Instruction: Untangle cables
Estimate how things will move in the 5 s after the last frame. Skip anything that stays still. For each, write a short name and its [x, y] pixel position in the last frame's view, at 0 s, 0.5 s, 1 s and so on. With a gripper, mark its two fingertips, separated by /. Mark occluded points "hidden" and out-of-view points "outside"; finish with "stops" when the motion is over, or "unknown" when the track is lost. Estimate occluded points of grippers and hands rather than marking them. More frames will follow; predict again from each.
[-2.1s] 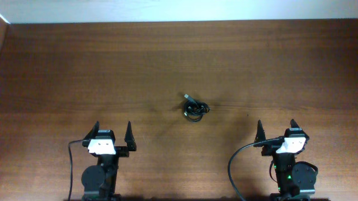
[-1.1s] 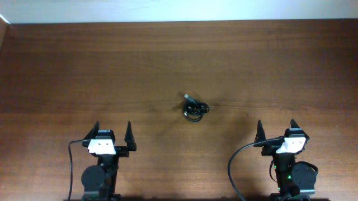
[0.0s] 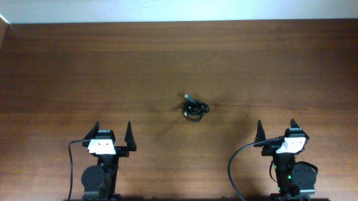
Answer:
robot's left gripper: [98, 123]/[127, 122] [95, 113]/[129, 118] [113, 74]/[143, 85] [133, 69]/[160, 77] [139, 75]/[164, 80] [149, 83]/[172, 85] [150, 82]/[173, 85] [151, 82]/[174, 85] [157, 106]/[179, 108] [168, 103]/[188, 104] [177, 109]/[188, 110]

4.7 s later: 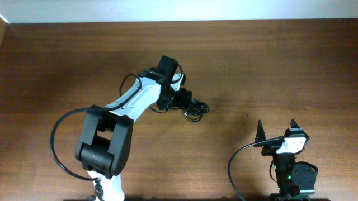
thick black USB cable: [194, 108] [191, 105] [188, 100] [187, 96] [190, 97] [194, 96] [198, 94] [197, 89] [197, 85] [198, 80] [203, 74]
thin black tangled cable: [197, 109] [194, 105] [190, 99] [189, 96] [192, 96] [196, 96] [199, 93] [198, 89] [197, 84] [193, 80] [183, 77]
robot's left gripper: [173, 105]/[192, 105] [181, 110]/[184, 110] [177, 91]/[179, 91] [175, 92]/[177, 93] [182, 94]/[185, 95] [182, 94]/[186, 95] [166, 89]/[170, 89] [177, 64]/[177, 64] [190, 65]/[190, 65] [189, 65]/[189, 65] [194, 64]/[194, 64]
robot's right gripper: [259, 121]/[290, 120] [259, 121]/[290, 120] [259, 121]/[290, 120] [253, 128]/[281, 118] [213, 94]/[226, 95] [201, 99]/[201, 99] [209, 99]/[209, 99] [207, 94]/[225, 100] [195, 86]/[210, 91] [196, 84]/[205, 87] [202, 88]/[202, 88]

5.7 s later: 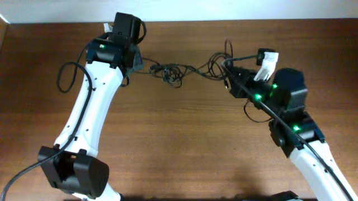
thick black USB cable: [210, 66] [204, 70] [203, 79] [199, 77] [194, 72] [190, 67] [185, 58] [183, 63] [175, 70] [159, 72] [163, 71]
thin black tangled cable: [170, 73] [202, 107] [208, 113] stops
robot's left gripper: [122, 64]/[124, 63] [162, 64]/[171, 64] [167, 65]/[179, 66] [177, 67]/[183, 68] [177, 67]/[177, 67] [176, 59]/[176, 59] [165, 40]/[165, 40] [153, 51]/[153, 51] [168, 61]/[168, 61] [127, 41]/[127, 41] [141, 41]/[141, 41]
robot's right gripper: [227, 68]/[227, 68] [222, 58]/[222, 58] [210, 68]/[210, 68] [190, 71]/[190, 71] [193, 70]/[193, 70] [202, 80]/[217, 89] [204, 83]/[220, 93] [180, 70]/[191, 71] [200, 77]/[200, 77] [212, 80]/[222, 86] [186, 67]/[196, 70]

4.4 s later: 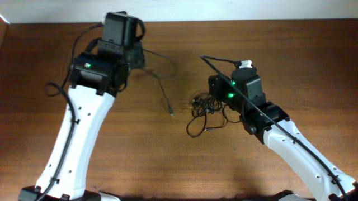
thick black USB cable: [158, 73] [162, 71] [166, 69] [173, 71] [180, 79] [184, 82] [174, 85] [168, 86] [169, 86] [147, 66] [142, 64]
robot's left gripper: [127, 51]/[127, 51] [141, 40]/[141, 40] [126, 40]/[126, 40] [150, 42]/[150, 42] [140, 46]/[140, 46] [124, 43]/[142, 42] [157, 61]/[170, 47] [164, 66]/[171, 50] [167, 60]/[169, 54] [140, 33]/[140, 33] [127, 10]/[127, 10]
robot's right gripper: [209, 79]/[218, 83] [190, 68]/[202, 72] [206, 76]/[217, 84] [193, 71]/[202, 76] [206, 75]/[206, 75] [202, 66]/[203, 66] [186, 71]/[186, 71] [178, 70]/[178, 70] [178, 71]/[178, 71] [183, 74]/[198, 75] [185, 87]/[202, 88]

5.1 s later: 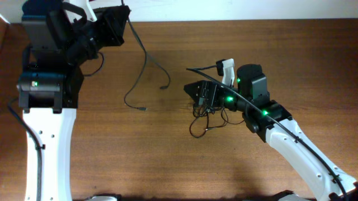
thick black USB cable: [143, 64] [132, 39] [128, 37] [96, 42] stops
robot's left gripper: [128, 10]/[128, 10] outside [90, 2]/[90, 2] [36, 45]/[61, 38] [101, 44]/[123, 41] [97, 47]/[121, 43] [110, 61]/[126, 52] [96, 49]/[115, 39] [85, 38]/[107, 27] [148, 45]/[171, 46] [156, 58]/[179, 61]
robot's right gripper: [185, 88]/[202, 89] [186, 90]/[203, 91] [188, 92]/[206, 95] [190, 96]/[208, 100] [190, 97]/[209, 101] [191, 97]/[210, 101] [191, 97]/[210, 101] [191, 97]/[211, 101] [192, 98]/[211, 103] [191, 101]/[210, 105] [191, 101]/[210, 105]

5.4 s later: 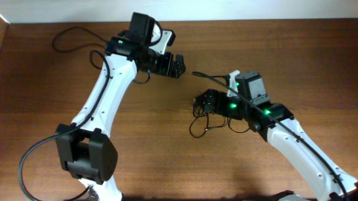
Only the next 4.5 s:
thin black tangled cable: [208, 111] [208, 111] [207, 112] [203, 109] [197, 107] [194, 107] [194, 107] [193, 108] [188, 105] [181, 101]
robot's left gripper: [160, 65]/[184, 69] [151, 74]/[176, 76] [140, 72]/[166, 72] [140, 72]/[166, 71] [141, 71]/[166, 71] [140, 71]/[166, 71] [140, 71]/[166, 71] [109, 73]/[134, 65] stops
robot's right gripper: [198, 99]/[218, 105] [224, 98]/[237, 106] [204, 103]/[216, 109] [208, 107]/[208, 107] [213, 100]/[214, 101] [186, 103]/[197, 105] [189, 110]/[200, 110] [187, 116]/[198, 107] [189, 113]/[195, 107] [186, 86]/[186, 86]

